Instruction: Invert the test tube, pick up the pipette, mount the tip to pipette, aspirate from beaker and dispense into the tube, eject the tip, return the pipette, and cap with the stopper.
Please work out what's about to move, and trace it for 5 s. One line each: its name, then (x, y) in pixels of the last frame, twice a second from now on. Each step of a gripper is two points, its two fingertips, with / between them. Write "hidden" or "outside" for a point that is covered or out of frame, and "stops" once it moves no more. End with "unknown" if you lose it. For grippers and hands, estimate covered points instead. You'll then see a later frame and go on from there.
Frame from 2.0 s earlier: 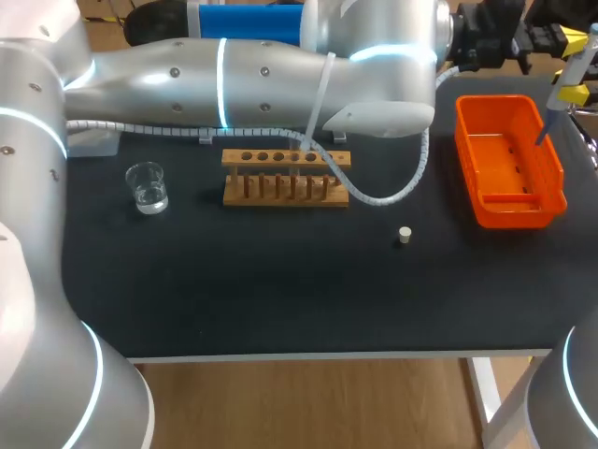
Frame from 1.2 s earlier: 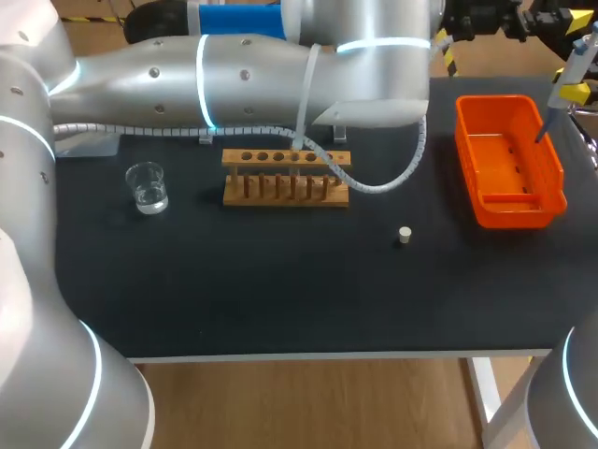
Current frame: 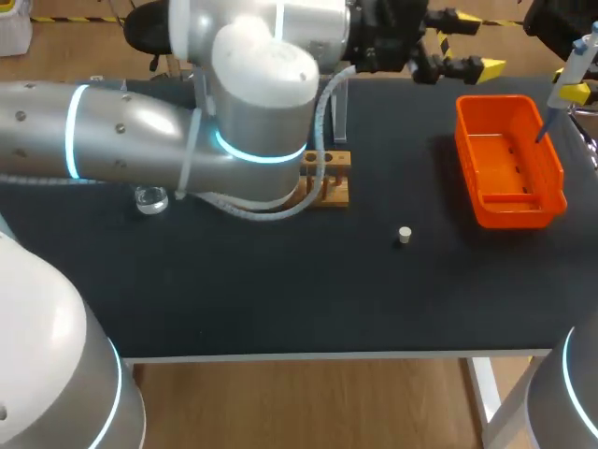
white and blue pipette: (569, 80) (569, 80) (569, 80) (569, 80) (569, 80) (569, 80) (569, 80) (566, 81) (550, 89) (535, 97) (510, 107)
robot's left gripper: (481, 27)/(502, 64) (426, 64)/(446, 100) (384, 91)/(402, 129) (355, 100)/(371, 138) (335, 100)/(350, 137) (328, 100)/(342, 138) stops
robot's right gripper: (557, 89)/(552, 79) (557, 89)/(552, 79) (557, 89)/(552, 79) (557, 89)/(552, 79) (557, 89)/(552, 79) (557, 89)/(552, 79) (557, 89)/(552, 79) (557, 89)/(552, 79) (557, 89)/(552, 79) (551, 92)/(545, 82) (497, 120)/(491, 110)

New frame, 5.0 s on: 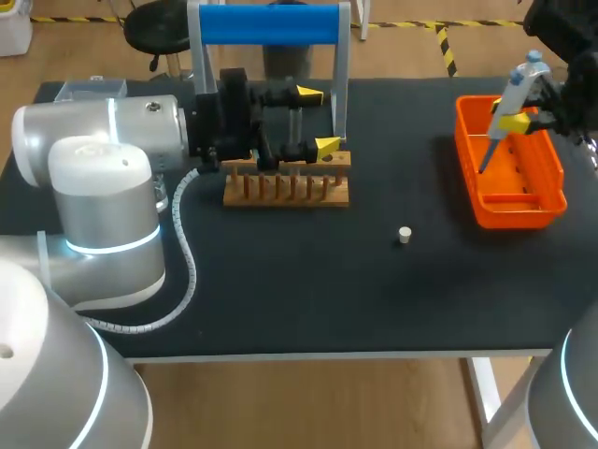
white and blue pipette: (510, 107) (448, 116) (400, 116) (369, 121) (339, 126) (327, 126) (324, 127) stops
robot's left gripper: (324, 98)/(339, 138) (324, 98)/(339, 138) (324, 98)/(339, 138) (324, 98)/(339, 138) (324, 98)/(339, 138) (328, 107)/(335, 128) (328, 109)/(335, 126) stops
robot's right gripper: (497, 120)/(491, 110) (434, 131)/(430, 120) (384, 132)/(381, 120) (344, 142)/(340, 131) (320, 144)/(317, 133) (311, 143)/(308, 131) (308, 144)/(305, 133) (307, 145)/(304, 133) (320, 156)/(310, 122) (367, 131)/(361, 93) (342, 88)/(346, 54)

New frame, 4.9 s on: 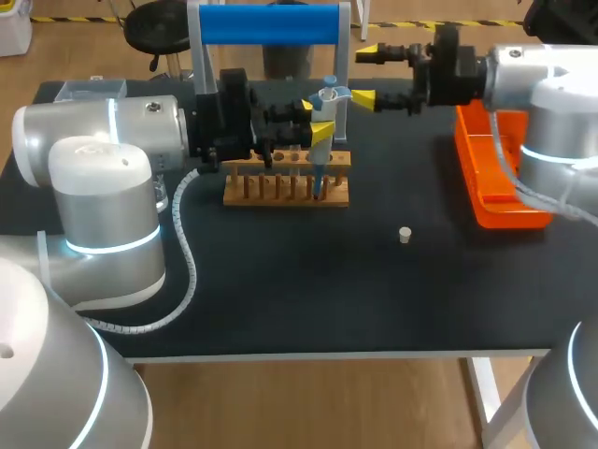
white and blue pipette: (322, 130) (322, 130) (322, 130) (322, 130) (322, 130) (319, 129) (315, 128) (275, 114) (234, 95) (218, 78) (221, 59)
robot's left gripper: (329, 112)/(334, 123) (329, 112)/(334, 123) (329, 112)/(334, 123) (329, 112)/(334, 123) (329, 112)/(334, 123) (329, 112)/(334, 123) (329, 112)/(334, 123) (276, 94)/(283, 104) (228, 75)/(238, 83) (215, 57)/(225, 64) (217, 39)/(229, 43)
robot's right gripper: (349, 94)/(351, 59) (324, 82)/(334, 51) (316, 73)/(328, 44) (311, 68)/(326, 40) stops

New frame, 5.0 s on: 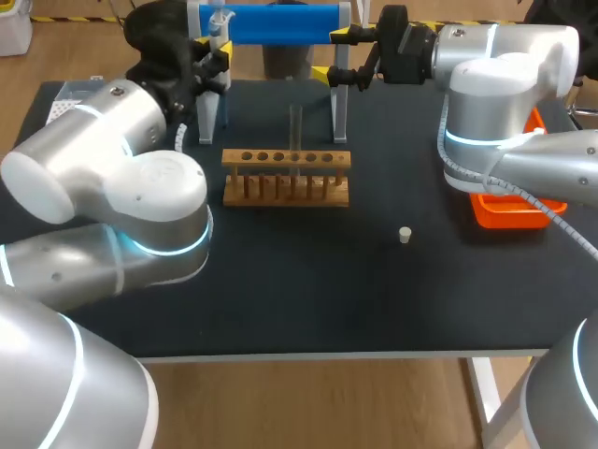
white and blue pipette: (221, 59) (224, 45) (225, 39) (226, 32) (227, 26) hidden hidden hidden hidden hidden hidden
robot's left gripper: (217, 39)/(229, 43) (219, 27)/(231, 30) (217, 20)/(230, 22) (215, 15)/(227, 16) (216, 15)/(228, 16) (216, 15)/(228, 16) (220, 15)/(231, 16) (222, 21)/(233, 21) (224, 25)/(235, 26) (220, 26)/(245, 26) (214, 16)/(257, 16)

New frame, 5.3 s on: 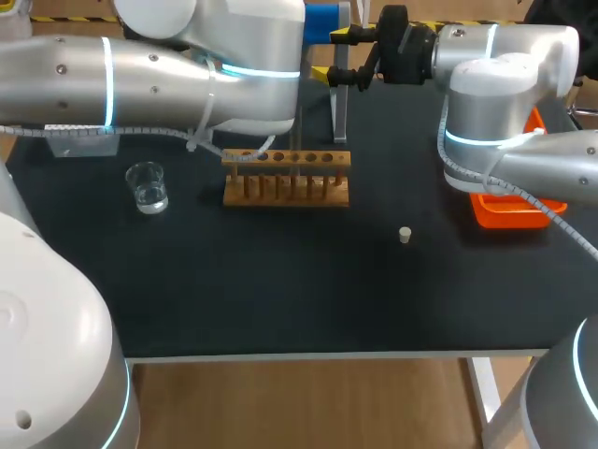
robot's left gripper: (221, 2)/(265, 7) (223, 14)/(266, 29) (231, 35)/(265, 65) (240, 69)/(261, 103) (264, 83)/(275, 116) (281, 92)/(289, 123) (292, 100)/(298, 131) (297, 100)/(305, 131) (300, 108)/(310, 139) (303, 112)/(311, 144) (305, 114)/(312, 146)

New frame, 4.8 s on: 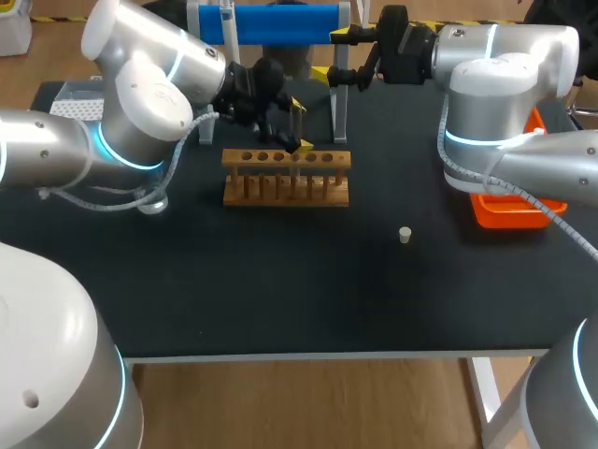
robot's right gripper: (311, 70)/(326, 40) (311, 70)/(326, 40) (311, 70)/(326, 40) (311, 70)/(326, 40) (343, 93)/(359, 60) (390, 138)/(402, 103) (434, 200)/(444, 162) (433, 233)/(445, 197) (418, 248)/(435, 215) (405, 253)/(423, 221) (399, 253)/(417, 226)

